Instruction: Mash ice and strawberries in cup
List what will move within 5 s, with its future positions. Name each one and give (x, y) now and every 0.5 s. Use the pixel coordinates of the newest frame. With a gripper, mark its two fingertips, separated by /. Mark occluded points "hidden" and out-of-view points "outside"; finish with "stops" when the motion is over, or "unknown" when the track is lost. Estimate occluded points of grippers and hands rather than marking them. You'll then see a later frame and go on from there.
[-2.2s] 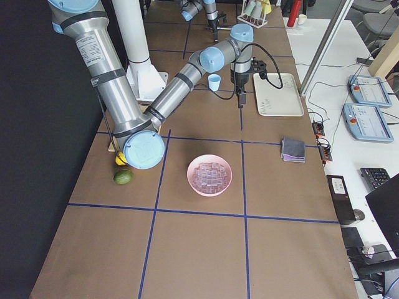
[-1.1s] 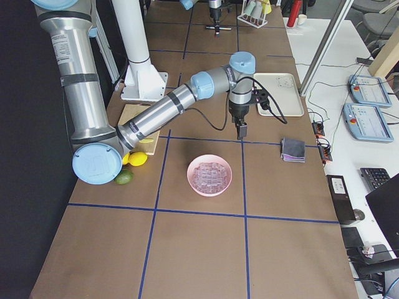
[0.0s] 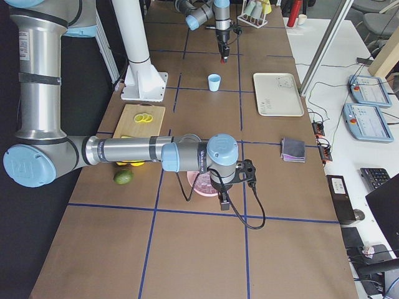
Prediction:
red strawberry: (222, 61) (219, 66) (217, 70) (214, 73) hidden hidden hidden hidden hidden hidden hidden
robot's left gripper: (222, 62)/(224, 64) (217, 70)/(218, 72) (215, 72)/(216, 74) (215, 73)/(217, 75) (214, 70)/(218, 75) (218, 67)/(220, 72) (224, 56)/(227, 61) (226, 33)/(227, 39) (223, 18)/(222, 24) (221, 19)/(219, 25) (222, 23)/(220, 29)

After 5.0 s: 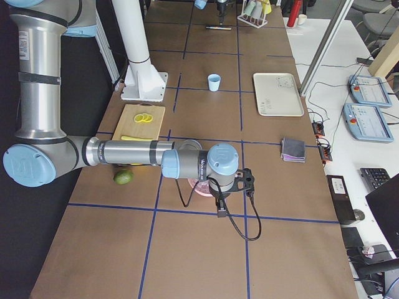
metal muddler with black tip: (218, 27) (218, 27) (218, 27) (218, 27) (218, 27) (220, 25) (222, 24) (227, 19) (234, 14) (237, 14) (232, 24)
robot's left gripper: (222, 23)/(220, 29) (223, 25)/(223, 30) (224, 26)/(223, 32) (224, 26)/(223, 32) (224, 27)/(223, 32) (224, 29)/(223, 32) (226, 27)/(226, 28) (234, 16)/(233, 17) (245, 7)/(244, 9) (244, 13)/(242, 15) (238, 19)/(236, 20)

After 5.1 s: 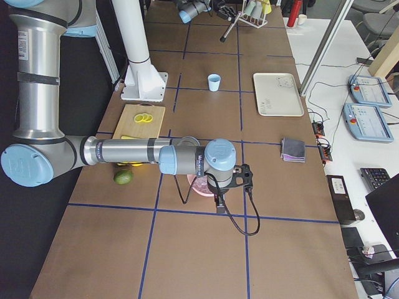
metal muddler with black tip: (231, 27) (224, 34) (218, 41) (215, 48) (215, 53) (217, 56) (218, 60) (220, 64) (219, 66) (218, 68) (220, 62)
robot's left gripper: (237, 21)/(234, 22) (230, 28)/(226, 29) (222, 35)/(218, 36) (218, 43)/(215, 45) (219, 46)/(216, 47) (222, 50)/(219, 51) (224, 54)/(221, 55) (224, 58)/(221, 59) (224, 60)/(221, 61) stops

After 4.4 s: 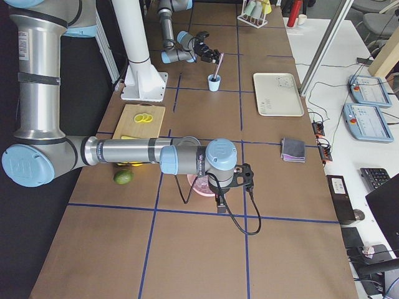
metal muddler with black tip: (218, 69) (220, 63) (222, 57) (226, 49) (232, 37) (238, 26) (232, 21) (226, 19) (221, 22) (219, 23) (217, 25)
robot's left gripper: (222, 61)/(219, 63) (221, 62)/(218, 63) (225, 51)/(222, 53) (232, 37)/(228, 38) (243, 29)/(240, 29) (244, 24)/(244, 24) (237, 19)/(237, 19) (231, 21)/(232, 21) (226, 24)/(226, 25) (222, 27)/(222, 28) (220, 27)/(220, 28)

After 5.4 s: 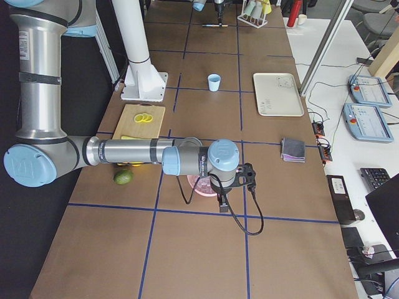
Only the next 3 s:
robot's left gripper: (220, 26)/(220, 28) (221, 23)/(220, 28) (221, 18)/(219, 22) (222, 1)/(220, 5) outside stops

